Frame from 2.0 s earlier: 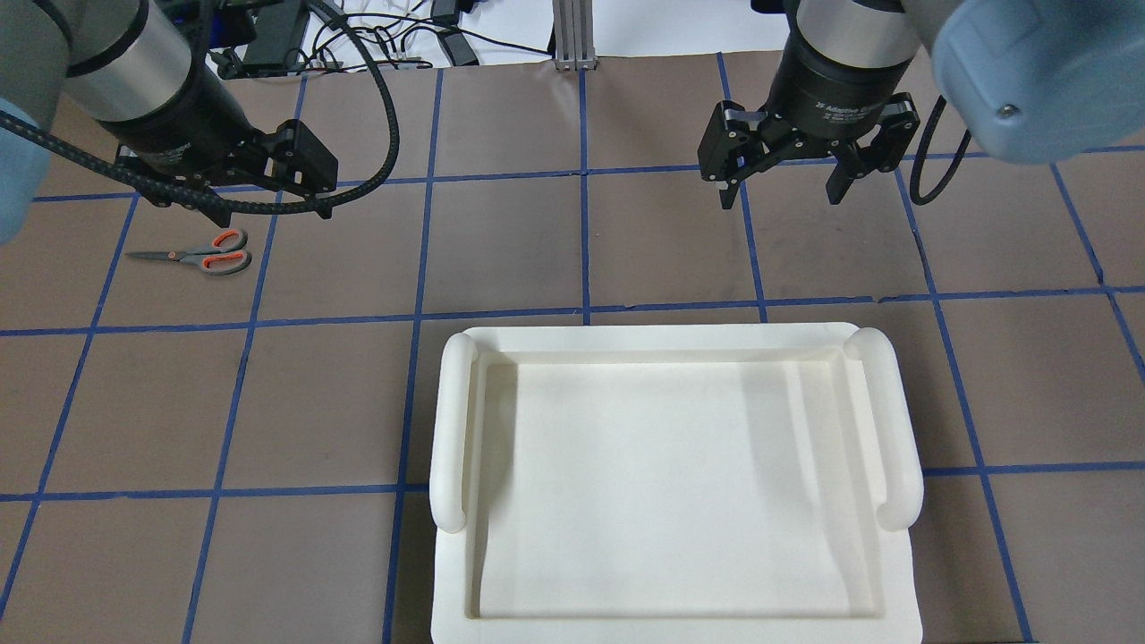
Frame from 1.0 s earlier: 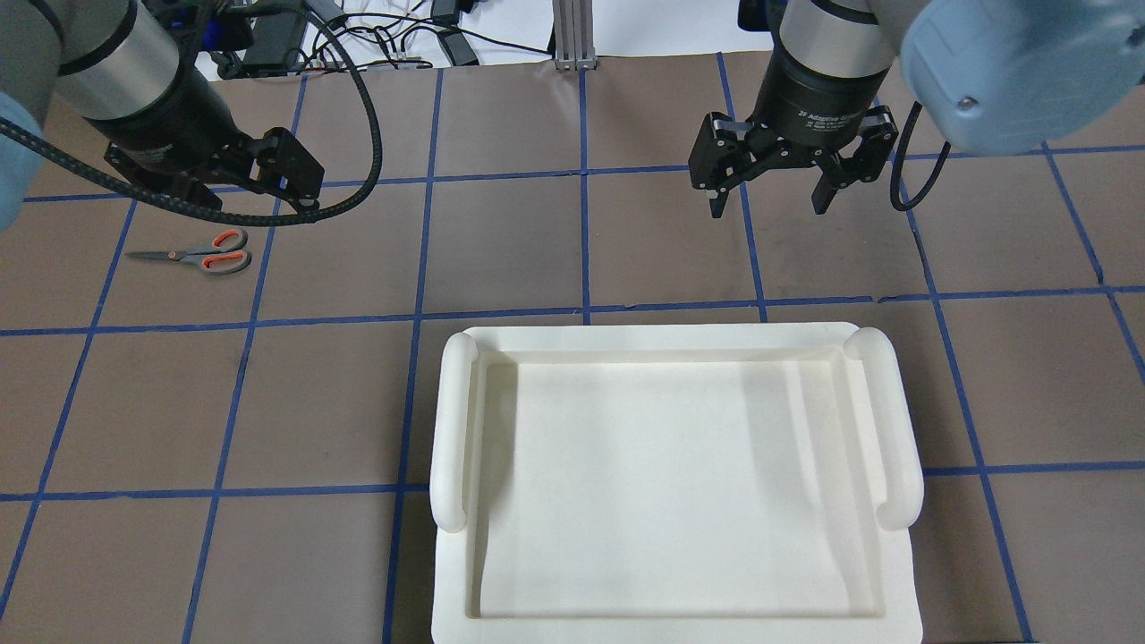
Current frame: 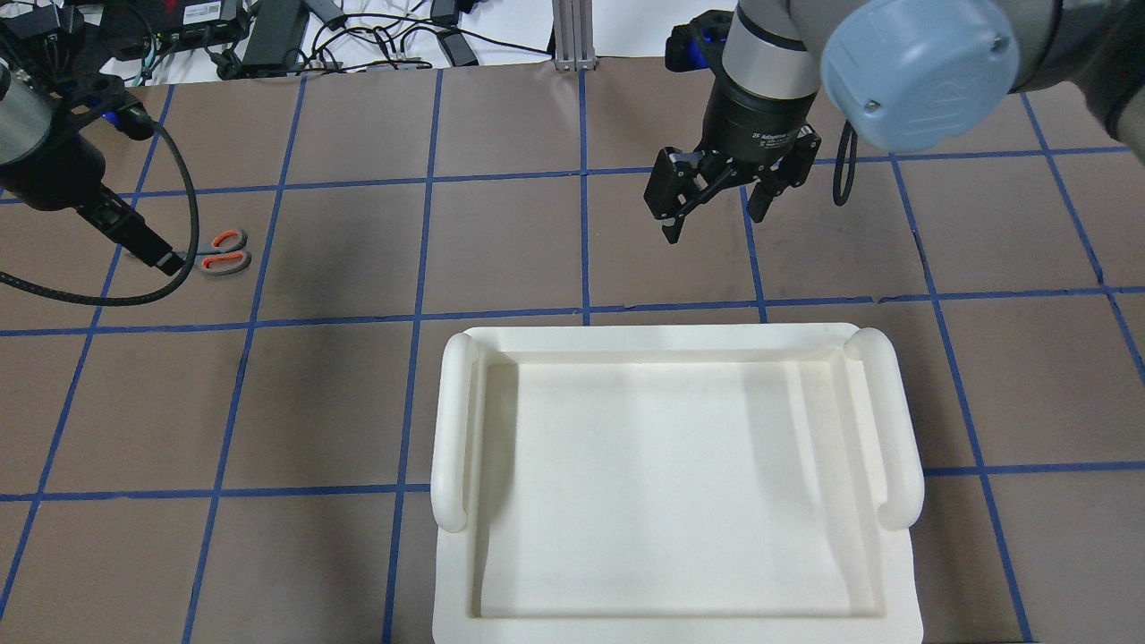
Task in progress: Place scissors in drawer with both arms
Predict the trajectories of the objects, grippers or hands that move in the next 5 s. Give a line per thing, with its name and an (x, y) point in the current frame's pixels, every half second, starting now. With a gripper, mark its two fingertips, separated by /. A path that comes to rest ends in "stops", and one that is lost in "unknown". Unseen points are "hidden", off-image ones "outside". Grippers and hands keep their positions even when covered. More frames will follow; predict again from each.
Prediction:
robot's left gripper: (133, 231)/(172, 271) (147, 241)/(150, 294) (160, 248)/(149, 301) (184, 243)/(173, 290) (199, 238)/(185, 283) (202, 238)/(189, 280) (201, 248)/(194, 269) (201, 249)/(195, 268) (200, 248)/(194, 267) (198, 241)/(192, 259) (204, 228)/(197, 246)
robot's right gripper: (672, 235)/(749, 215) (674, 245)/(726, 204) (670, 279)/(689, 225) (660, 305)/(661, 254) (654, 316)/(645, 272) (652, 338)/(643, 297) (651, 347)/(641, 307) (645, 358)/(637, 319) (645, 368)/(636, 329) (642, 364)/(634, 329) (645, 353)/(638, 327)

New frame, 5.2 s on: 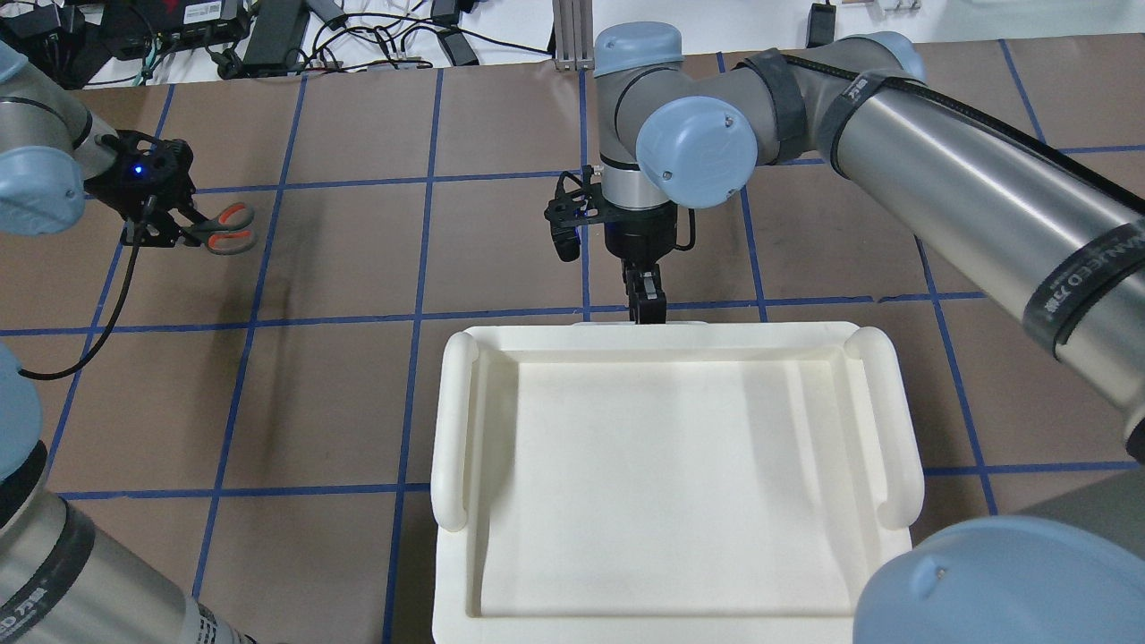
scissors with orange-grey handles: (195, 231) (207, 219) (222, 215) (229, 213) (235, 211) (241, 209) (255, 209) (272, 203) (280, 203) (281, 204) (290, 205)
wooden drawer with white handle: (646, 431) (644, 405) (644, 379) (643, 364) (643, 350) (642, 335) (642, 326) (643, 319) stops
robot's left gripper: (206, 223)/(199, 241) (218, 212)/(211, 231) (231, 207)/(224, 226) (233, 208)/(225, 228) (237, 207)/(229, 227) (251, 204)/(244, 223) (264, 202)/(257, 221) (281, 197)/(275, 218) (287, 198)/(281, 218) stops
robot's right gripper: (647, 346)/(640, 319) (641, 321)/(635, 294) (643, 294)/(635, 270) (648, 275)/(639, 251) (648, 262)/(638, 238) (646, 255)/(636, 231) (646, 247)/(635, 223) (647, 240)/(635, 217) (649, 235)/(637, 207) (643, 217)/(627, 168) (659, 183)/(643, 127)

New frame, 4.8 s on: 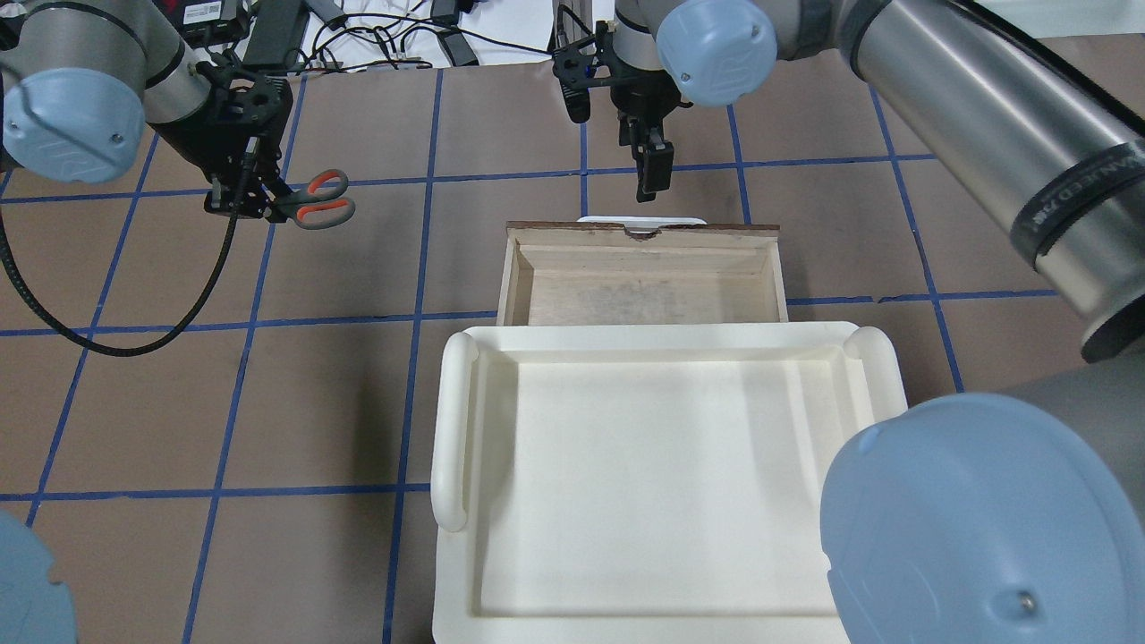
scissors with orange-grey handles: (281, 204) (300, 205) (357, 208) (438, 221) (520, 245) (592, 270) (623, 296) (634, 316) (635, 330) stops
robot's left gripper: (288, 200)/(283, 220) (298, 200)/(293, 221) (359, 201)/(355, 222) (466, 209)/(465, 232) (556, 242)/(557, 266) (594, 269)/(596, 292) (613, 291)/(614, 314) (626, 313)/(627, 335) (627, 328)/(628, 352) (623, 284)/(627, 342) (562, 202)/(574, 267)
robot's right gripper: (645, 199)/(629, 147) (690, 175)/(678, 114) (778, 189)/(786, 117) (793, 203)/(844, 142) (776, 203)/(865, 177) (777, 198)/(879, 196) (794, 199)/(899, 197) stops

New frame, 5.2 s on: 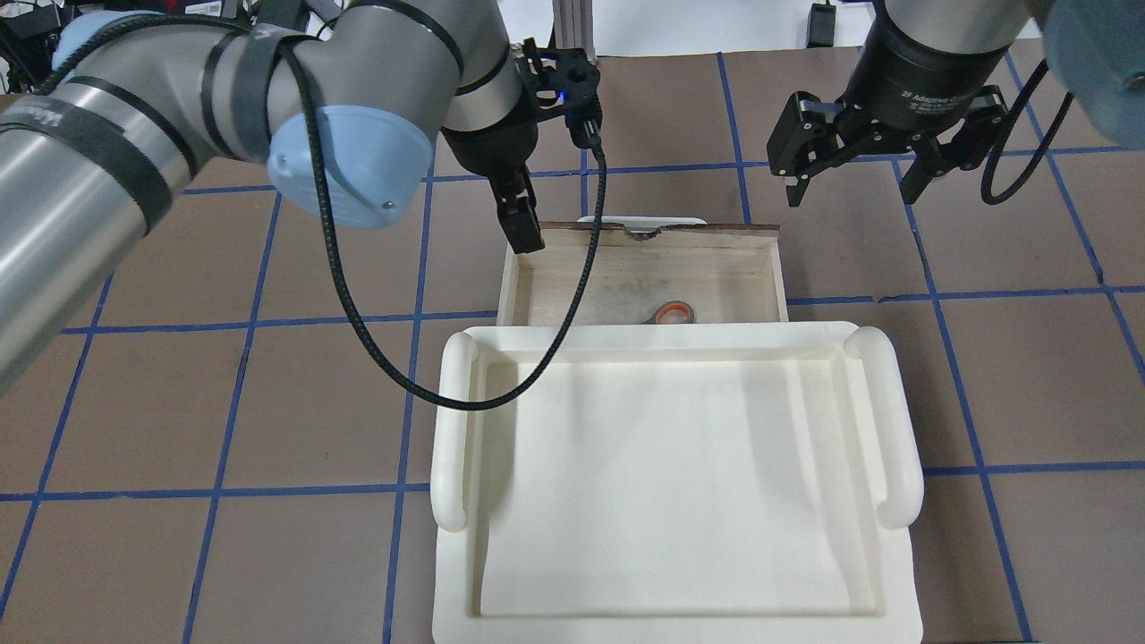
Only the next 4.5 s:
robot's left gripper: (521, 180)/(537, 246) (387, 148)/(433, 201) (324, 156)/(390, 189) (286, 160)/(362, 182) (275, 166)/(356, 179) (253, 183)/(337, 190) (243, 188)/(329, 192) stops

